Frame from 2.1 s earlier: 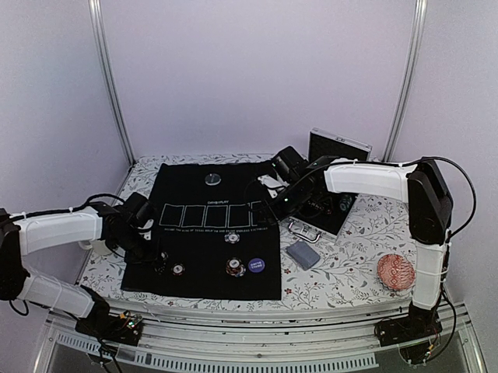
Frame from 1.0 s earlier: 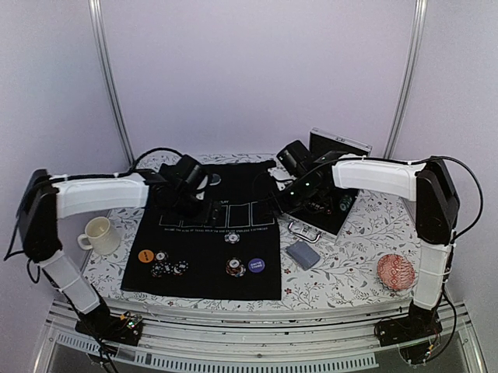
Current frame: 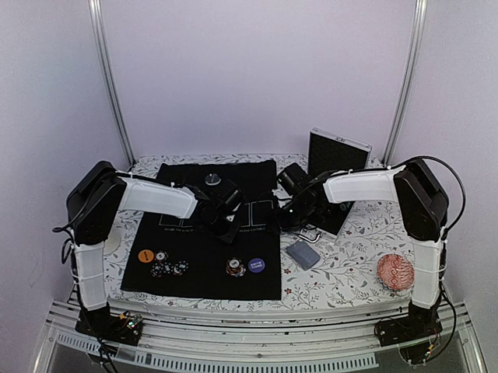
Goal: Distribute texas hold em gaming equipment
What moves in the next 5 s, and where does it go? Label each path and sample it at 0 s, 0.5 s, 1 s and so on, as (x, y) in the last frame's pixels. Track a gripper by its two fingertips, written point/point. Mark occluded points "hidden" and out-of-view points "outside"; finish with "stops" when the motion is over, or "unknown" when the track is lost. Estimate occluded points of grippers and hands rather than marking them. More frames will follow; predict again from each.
left gripper: (224, 241)/(234, 239) (197, 251)/(208, 249) (176, 255)/(188, 252) (183, 234)/(192, 219) (192, 222)/(200, 201) (197, 222)/(205, 202) stops
right gripper: (271, 232)/(268, 220) (272, 233)/(270, 220) (274, 232)/(271, 218) (275, 220)/(271, 206) (295, 247)/(285, 234) (299, 265)/(285, 250) (302, 273)/(286, 256) (304, 265)/(292, 251) (305, 255)/(294, 242) (298, 259)/(291, 249) (299, 261)/(294, 255)

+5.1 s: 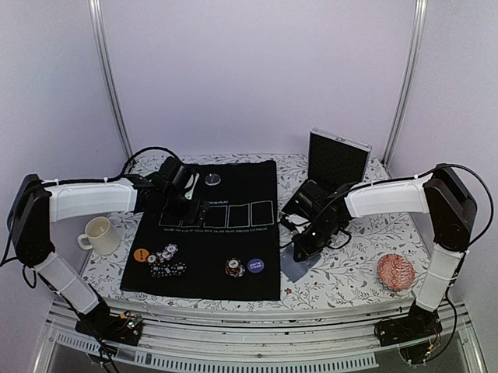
deck of blue-backed cards: (299, 262) (301, 258) (303, 254) (303, 254) (304, 253) (304, 253) (305, 253) (306, 253) (306, 253) (304, 251) (300, 244)
left gripper: (199, 222)/(208, 204) (198, 226)/(207, 206) (198, 229)/(206, 209) (198, 229)/(206, 209) (198, 229)/(206, 209) (198, 229)/(206, 209) (198, 231)/(207, 210) (198, 232)/(208, 211) (199, 233)/(208, 212) (201, 232)/(210, 212) (205, 228)/(213, 208)
right gripper: (299, 261)/(295, 256) (304, 255)/(300, 250) (309, 250)/(306, 245) (309, 249)/(306, 244) (309, 248)/(301, 242) (303, 257)/(292, 246) (303, 260)/(292, 248) (304, 264)/(292, 250) (304, 269)/(291, 253) (303, 267)/(291, 251) (303, 259)/(290, 242)

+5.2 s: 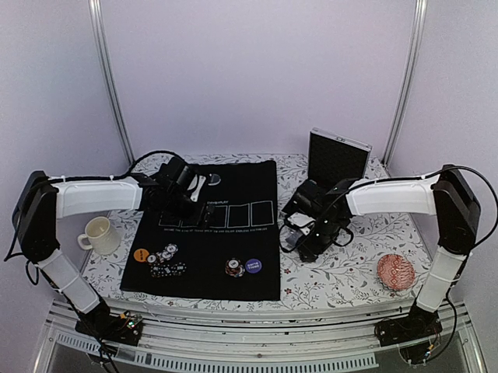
deck of blue-backed cards: (298, 241) (264, 214) (251, 207) (248, 210) stops
left gripper: (206, 226)/(214, 207) (236, 206)/(241, 201) (243, 208)/(248, 203) (242, 212)/(247, 207) (241, 211)/(245, 206) (240, 209)/(244, 204) (240, 209)/(244, 204) (240, 209)/(244, 205) (239, 208)/(242, 204) (238, 206)/(240, 203) (233, 203)/(235, 201)
right gripper: (303, 256)/(290, 238) (269, 228)/(260, 204) (255, 221)/(248, 197) (254, 223)/(246, 200) stops

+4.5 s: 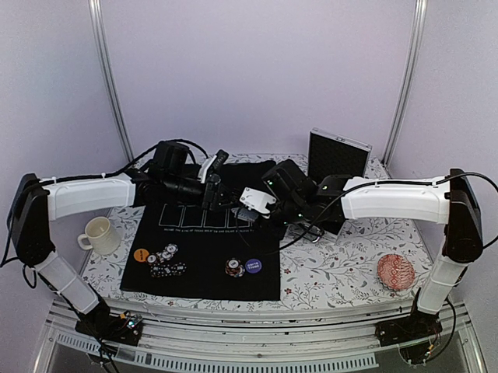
deck of blue-backed cards: (250, 214) (250, 214) (250, 214) (250, 212) (255, 206) (260, 208) (262, 209) (264, 210) stops
blue-backed playing card: hidden (236, 199) (230, 218) (218, 273) (215, 284) stops
left gripper: (238, 206)/(240, 203) (234, 203)/(235, 201) (230, 203)/(232, 199) (224, 205)/(228, 201) (204, 220)/(210, 215) (197, 252)/(206, 248) (199, 264)/(207, 261) (201, 277)/(208, 273) (201, 282)/(209, 278) (203, 281)/(209, 278) (205, 277)/(209, 275)
right gripper: (254, 227)/(247, 204) (254, 226)/(248, 202) (254, 225)/(248, 202) (256, 224)/(248, 199) (261, 220)/(249, 191) (266, 222)/(252, 192) (267, 223)/(254, 193) stops

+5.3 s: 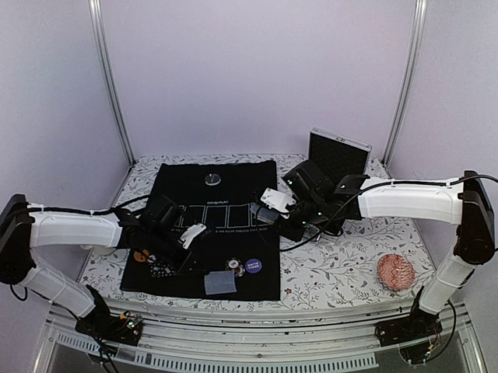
deck of blue-backed cards: (265, 213) (266, 213) (266, 212) (266, 211) (265, 210) (262, 205) stops
blue-backed playing card: (220, 282) (192, 256) (149, 228) (140, 225) (139, 229) stops
left gripper: (207, 274)/(209, 273) (180, 250)/(181, 248) (140, 225)/(141, 222) (145, 211)/(147, 207) (162, 201)/(166, 194) (206, 194)/(212, 186) (233, 195)/(238, 187) (247, 197)/(252, 190) (247, 199)/(251, 194) (245, 197)/(248, 193) (247, 203)/(252, 197)
right gripper: (270, 227)/(257, 196) (271, 227)/(258, 196) (271, 226)/(258, 195) (270, 225)/(257, 194) (270, 224)/(257, 193) (267, 219)/(254, 188) stops

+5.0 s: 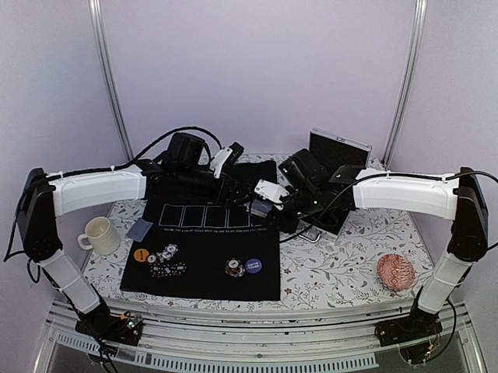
deck of blue-backed cards: (259, 207) (258, 207) (258, 206) (258, 206) (260, 205) (263, 203) (277, 200) (286, 196) (295, 192) (274, 190) (257, 195)
blue-backed playing card: hidden hidden hidden (248, 194) (238, 194) (214, 195) (224, 219) (252, 241) (279, 264) (286, 266) (289, 266)
left gripper: (247, 203)/(252, 197) (247, 199)/(250, 196) (243, 195)/(245, 192) (239, 190)/(240, 188) (227, 190)/(229, 187) (203, 190)/(204, 187) (213, 211)/(215, 209) (241, 231)/(243, 230) (268, 252)/(271, 250) (253, 206)/(256, 201) (244, 189)/(248, 182)
right gripper: (264, 221)/(252, 190) (263, 221)/(251, 190) (263, 220)/(251, 189) (263, 220)/(251, 189) (264, 219)/(252, 188) (268, 217)/(257, 186) (282, 214)/(271, 183) (290, 210)/(281, 179) (297, 207)/(291, 175) (277, 205)/(270, 173) (262, 209)/(253, 178)

